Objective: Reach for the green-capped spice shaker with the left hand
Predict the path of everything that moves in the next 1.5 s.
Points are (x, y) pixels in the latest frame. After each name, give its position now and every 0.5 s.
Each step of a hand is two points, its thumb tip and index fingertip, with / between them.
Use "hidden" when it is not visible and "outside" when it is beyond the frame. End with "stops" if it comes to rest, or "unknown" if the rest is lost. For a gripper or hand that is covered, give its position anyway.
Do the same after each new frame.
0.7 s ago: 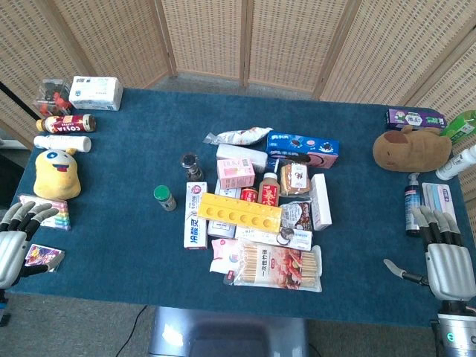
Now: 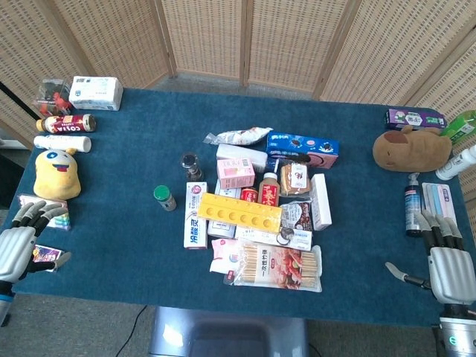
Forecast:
left robot hand: (71, 254)/(68, 210) (103, 246)/(100, 203) (149, 224)/(146, 186) (178, 199)/(170, 191)
right robot hand: (386, 263)/(416, 213) (392, 266)/(423, 215) (404, 269)/(439, 220) (413, 271)/(451, 222)

